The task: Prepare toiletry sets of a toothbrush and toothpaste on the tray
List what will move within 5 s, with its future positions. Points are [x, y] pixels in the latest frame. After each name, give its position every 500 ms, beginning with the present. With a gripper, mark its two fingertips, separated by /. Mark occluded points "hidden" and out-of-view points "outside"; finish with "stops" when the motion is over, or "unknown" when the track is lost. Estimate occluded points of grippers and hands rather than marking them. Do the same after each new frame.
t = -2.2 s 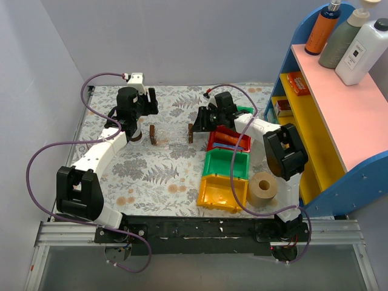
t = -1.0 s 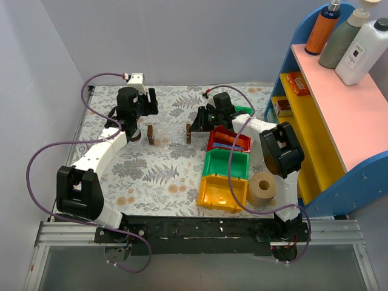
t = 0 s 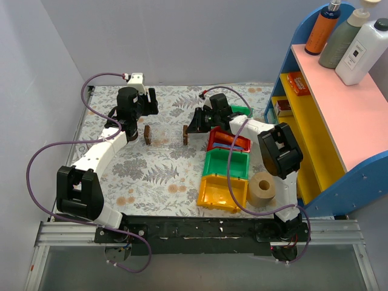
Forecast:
robot's right gripper: [186, 131]/[187, 131] [183, 129]/[189, 128] [184, 130]/[190, 128] [183, 131]/[188, 130] [184, 129]/[187, 128] [185, 129]/[188, 128] [185, 129]/[188, 129] [182, 130]/[185, 130] [180, 129]/[184, 129] [179, 129]/[182, 130] [177, 130]/[180, 130]

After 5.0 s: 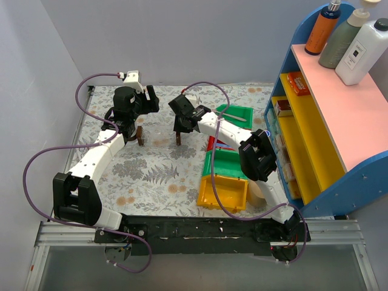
robot's left gripper: [142, 100]/[158, 99] [142, 100]/[158, 99] [142, 100]/[158, 99] [142, 100]/[160, 99] [139, 98]/[160, 98] [141, 98]/[162, 98] [142, 99]/[163, 99] [147, 102]/[168, 103] stops
robot's right gripper: [177, 130]/[180, 130] [176, 129]/[180, 130] [173, 129]/[181, 130] [177, 128]/[188, 130] [187, 106]/[197, 105] [213, 99]/[221, 95] [215, 113]/[221, 109] [216, 114]/[221, 110] [212, 126]/[219, 120] [211, 141]/[218, 135] [215, 144]/[222, 139]

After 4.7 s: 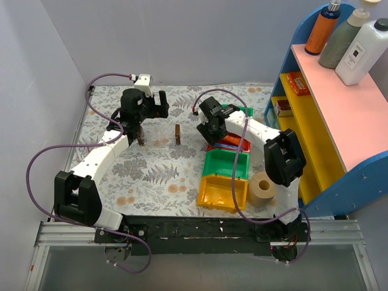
blue toothpaste tube: [228, 147] [231, 145] [231, 144] [232, 145] [232, 145] [232, 145] [232, 143] [233, 140] [234, 138] hidden hidden
robot's left gripper: [147, 103]/[169, 105] [147, 103]/[168, 105] [147, 104]/[169, 106] [148, 105]/[169, 107] [149, 106]/[171, 108] [149, 106]/[170, 108] [150, 106]/[171, 108] [152, 106]/[173, 109] [164, 110]/[183, 111] [177, 115]/[195, 115] [186, 114]/[201, 114]
robot's right gripper: [212, 145]/[219, 140] [217, 140]/[224, 135] [221, 134]/[228, 130] [219, 137]/[226, 132] [221, 143]/[228, 137] [220, 145]/[227, 140] [220, 144]/[224, 140] [222, 142]/[225, 138] [219, 128]/[223, 124] [200, 121]/[203, 115] [198, 120]/[202, 114]

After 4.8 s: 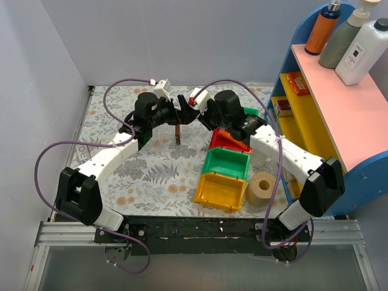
blue toothpaste tube: hidden hidden [210, 129] [208, 129] [206, 127] [199, 121] [197, 118] [197, 117] [197, 116] [197, 114] [198, 109]
robot's left gripper: [184, 113]/[200, 113] [191, 118]/[202, 117] [200, 122]/[204, 122] [199, 123]/[203, 123] [192, 121]/[196, 120] [185, 115]/[188, 115] [182, 112]/[184, 112] [182, 111]/[184, 112] [182, 111]/[183, 112] [181, 111]/[183, 112] [175, 109]/[184, 113]
robot's right gripper: [199, 119]/[203, 114] [197, 124]/[201, 118] [199, 128]/[202, 122] [199, 129]/[203, 124] [200, 129]/[206, 119] [216, 111]/[227, 106] [214, 112]/[219, 110] [211, 116]/[215, 115] [207, 118]/[209, 117] [208, 117]/[208, 117] [211, 111]/[211, 111]

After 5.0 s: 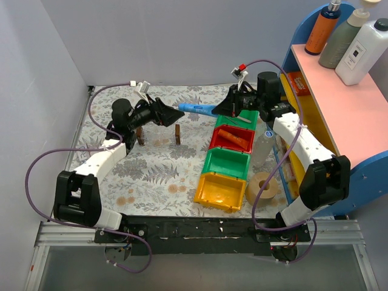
blue toothpaste tube: [198, 109] [201, 125] [194, 137] [194, 139] [195, 142] [194, 144] [188, 136] [190, 135] [189, 135] [191, 138] [195, 144]
robot's left gripper: [174, 108]/[184, 112] [192, 105]/[202, 120] [203, 124]/[209, 135] [204, 130]/[206, 134] [206, 136]/[206, 137] [205, 141]/[206, 142] [194, 126]/[195, 126] [193, 123]/[194, 124] [193, 123]/[193, 123] [184, 111]/[192, 118] [189, 126]/[193, 133]
robot's right gripper: [212, 110]/[212, 110] [211, 123]/[211, 123] [207, 133]/[207, 133] [206, 134]/[206, 134] [207, 136]/[207, 136] [206, 133]/[210, 128] [213, 127]/[216, 123] [200, 123]/[201, 120] [197, 120]/[197, 120] [197, 123]/[197, 123] [199, 130]/[199, 130]

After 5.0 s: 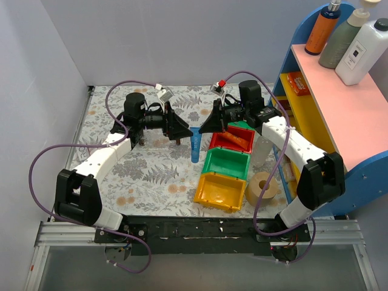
blue toothpaste tube: [195, 144] [196, 147] [197, 147] [188, 141] [154, 116] [147, 117] [145, 119] [144, 117] [145, 116] [145, 118] [145, 121]
robot's left gripper: [190, 126]/[194, 134] [197, 134]/[199, 137] [198, 134]/[199, 135] [193, 131]/[193, 132] [151, 106]/[152, 106] [141, 109]/[143, 109] [141, 109]/[143, 109] [139, 107]/[140, 107] [140, 107]/[141, 107] [141, 109]/[142, 109] [141, 110]/[142, 110]
robot's right gripper: [199, 130]/[199, 130] [199, 132]/[199, 132] [199, 133]/[199, 133] [199, 131]/[200, 127] [212, 121]/[215, 115] [212, 121]/[215, 115] [211, 121]/[214, 116] stops

